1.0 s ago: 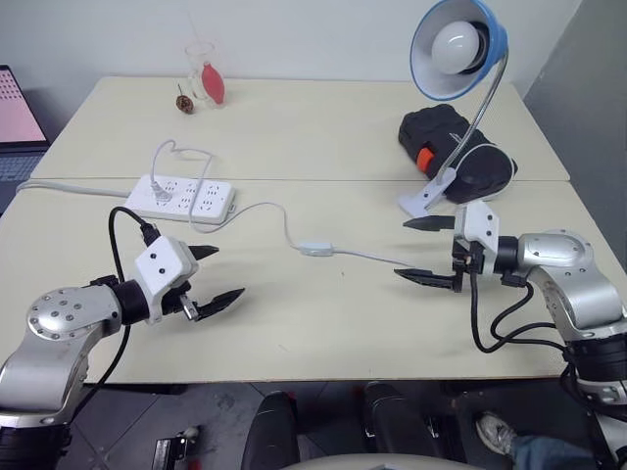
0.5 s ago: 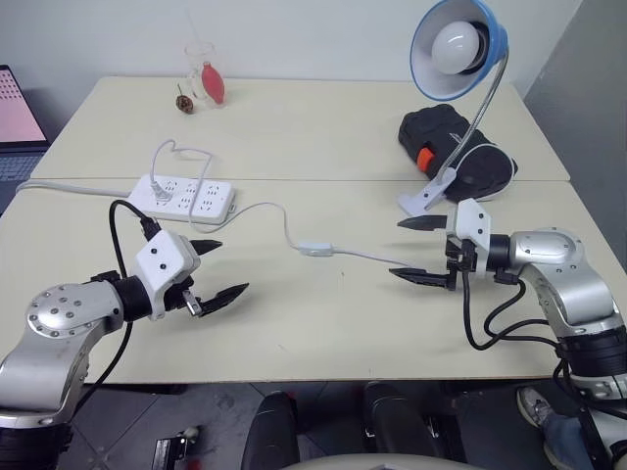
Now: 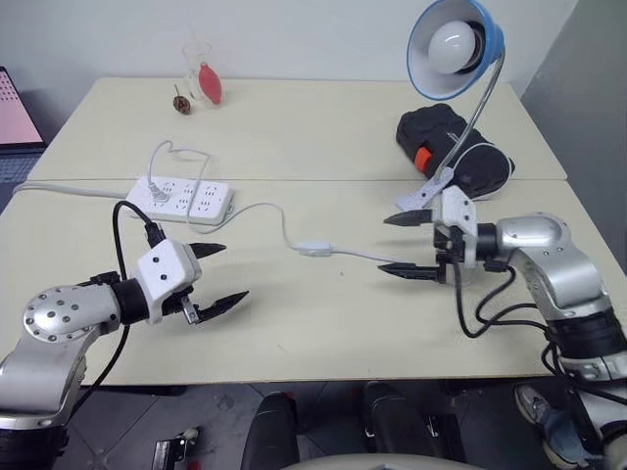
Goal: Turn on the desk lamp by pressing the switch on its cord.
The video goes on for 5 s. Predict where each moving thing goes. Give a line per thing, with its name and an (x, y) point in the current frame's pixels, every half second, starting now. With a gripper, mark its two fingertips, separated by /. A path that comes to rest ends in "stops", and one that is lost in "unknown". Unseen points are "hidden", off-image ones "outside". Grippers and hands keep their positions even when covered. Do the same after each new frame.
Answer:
left gripper: (227, 247)/(249, 291) (238, 249)/(260, 295) (236, 249)/(258, 295) (235, 243)/(258, 289) (260, 234)/(278, 282) (295, 231)/(307, 276) (303, 237)/(311, 267) (309, 249)/(312, 265) (312, 252)/(315, 272) (313, 251)/(317, 275) (315, 258)/(317, 271)
right gripper: (383, 221)/(377, 266) (335, 222)/(330, 260) (327, 229)/(321, 264) (326, 241)/(323, 253) (328, 239)/(327, 252) (322, 243)/(322, 256) (323, 247)/(323, 260) (324, 247)/(324, 260) (324, 251)/(324, 263) stops

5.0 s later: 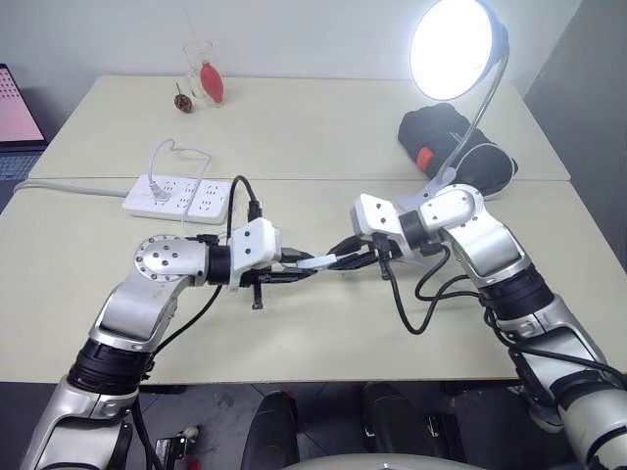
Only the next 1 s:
left gripper: (315, 258)/(317, 271) (315, 258)/(317, 271) (297, 254)/(299, 286)

